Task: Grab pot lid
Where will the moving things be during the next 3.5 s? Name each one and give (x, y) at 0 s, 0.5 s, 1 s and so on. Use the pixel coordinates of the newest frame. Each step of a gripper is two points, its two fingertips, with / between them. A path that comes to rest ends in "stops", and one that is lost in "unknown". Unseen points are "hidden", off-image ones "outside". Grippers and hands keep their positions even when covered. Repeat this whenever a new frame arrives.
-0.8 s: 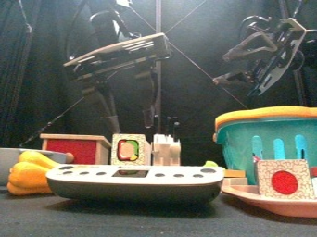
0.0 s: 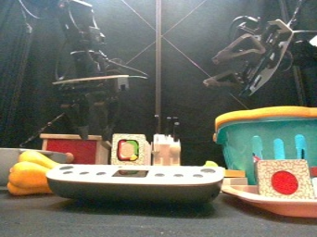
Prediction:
left gripper: (84, 139)/(106, 142) (87, 150)/(106, 151) (88, 158)/(106, 159) (88, 165)/(107, 164) (88, 170)/(107, 169) stops

